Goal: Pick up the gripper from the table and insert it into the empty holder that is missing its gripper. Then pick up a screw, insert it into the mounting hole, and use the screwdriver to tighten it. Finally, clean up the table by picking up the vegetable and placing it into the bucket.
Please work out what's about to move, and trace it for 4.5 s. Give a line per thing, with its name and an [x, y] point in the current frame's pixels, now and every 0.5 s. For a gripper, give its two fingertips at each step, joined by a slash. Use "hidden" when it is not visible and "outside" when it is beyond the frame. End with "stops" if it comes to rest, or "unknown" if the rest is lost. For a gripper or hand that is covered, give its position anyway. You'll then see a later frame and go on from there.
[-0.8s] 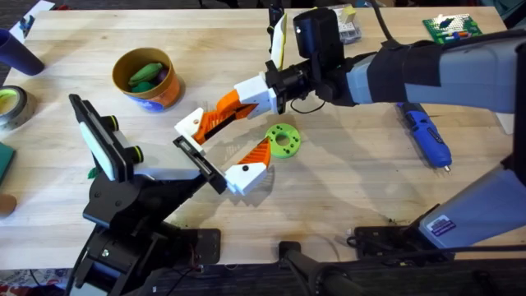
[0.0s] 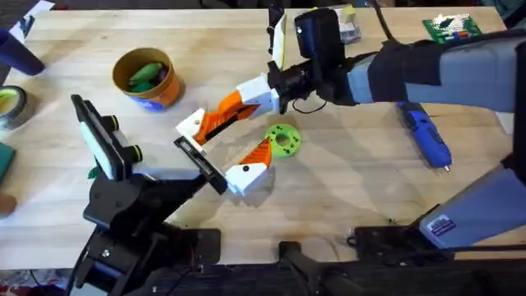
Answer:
orange gripper finger with black pad: [225, 121] [225, 121] [224, 121] [222, 120] [223, 120] [221, 120] [217, 119] stops
left gripper: [261, 103]/[270, 137] [263, 103]/[270, 137] [261, 105]/[270, 137] [259, 106]/[267, 134] [259, 105]/[269, 136] [257, 105]/[268, 135] [252, 104]/[265, 131] stops

